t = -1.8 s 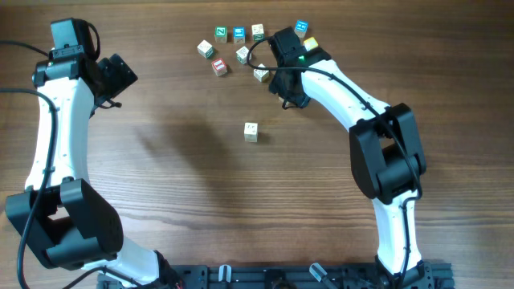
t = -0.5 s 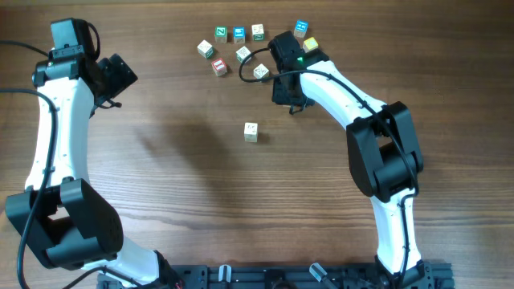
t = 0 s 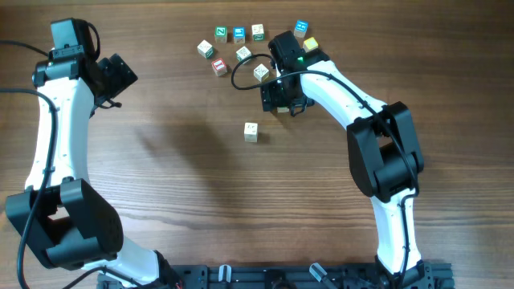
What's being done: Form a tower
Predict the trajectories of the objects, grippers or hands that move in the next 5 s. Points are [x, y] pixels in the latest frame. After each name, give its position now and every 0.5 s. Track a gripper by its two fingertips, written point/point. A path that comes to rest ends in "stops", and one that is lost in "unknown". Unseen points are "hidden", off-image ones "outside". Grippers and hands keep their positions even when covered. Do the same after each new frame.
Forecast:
robot's right gripper: [267, 105]/[295, 101] [271, 104]/[292, 101] [270, 103]/[292, 100] [275, 104]/[290, 102] [277, 106]/[291, 104] [279, 105]/[289, 104] [276, 104]/[290, 102] stops

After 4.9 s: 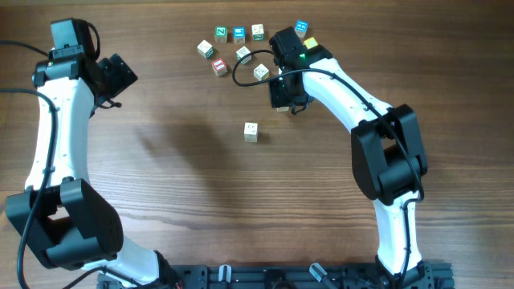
green N letter block: [283, 105] [283, 105] [283, 105] [283, 103] hidden hidden hidden hidden hidden hidden [251, 126]
robot's right gripper: [276, 101]/[291, 100] [276, 102]/[290, 100] [277, 103]/[290, 102] [278, 101]/[287, 100] [274, 80]/[285, 82] [244, 107]/[255, 108] [249, 109]/[260, 110] [242, 117]/[253, 117] [244, 121]/[254, 121] stops

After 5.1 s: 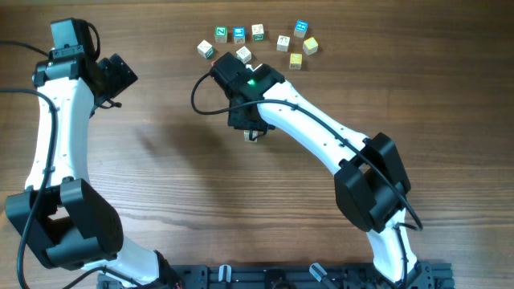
robot's right gripper: [246, 121]/[257, 122] [247, 122]/[257, 123] [246, 122]/[257, 123] [246, 122]/[256, 123] [246, 122]/[257, 123] [236, 121]/[267, 124] [231, 110]/[258, 110] [216, 122]/[217, 121] [211, 135]/[211, 135] [223, 143]/[223, 143] [237, 142]/[237, 142]

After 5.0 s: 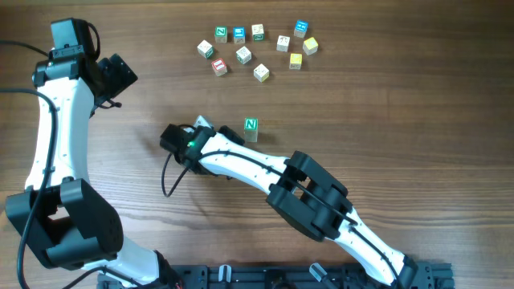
robot's right gripper: [237, 142]/[237, 142] [239, 142]/[239, 142] [239, 142]/[239, 142] [243, 141]/[243, 140] [245, 141]/[245, 141] [220, 138]/[220, 138] [247, 68]/[252, 66] [273, 66]/[312, 70] [272, 64]/[311, 68] [271, 43]/[309, 48] [262, 59]/[297, 50]

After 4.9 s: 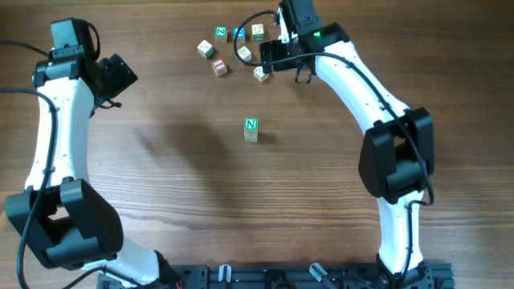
white block with yellow side: [261, 73] hidden hidden hidden [275, 82] [296, 104] [300, 111] [300, 115] [300, 118] stops
robot's right gripper: [264, 60]/[299, 53] [258, 47]/[291, 37] [254, 71]/[277, 63] [260, 73]/[269, 70] [271, 70]/[280, 67] [295, 102]/[306, 101] [294, 117]/[307, 117] [283, 110]/[318, 112] [289, 96]/[319, 97] [294, 114]/[321, 116] [294, 116]/[319, 118]

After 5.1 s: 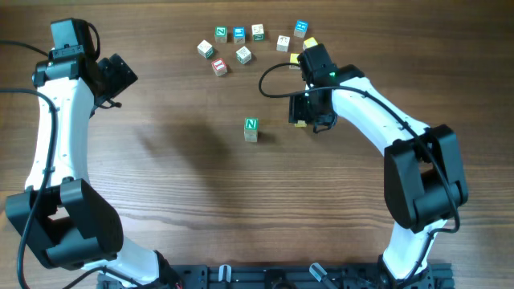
robot's right gripper: [294, 117]/[316, 118] [299, 117]/[311, 117] [301, 116]/[314, 117] [301, 114]/[314, 114] [303, 115]/[312, 116] [301, 115]/[315, 116] [303, 115]/[313, 116] [303, 115]/[313, 116] [300, 98]/[310, 99] [271, 101]/[282, 102] [242, 112]/[253, 112]

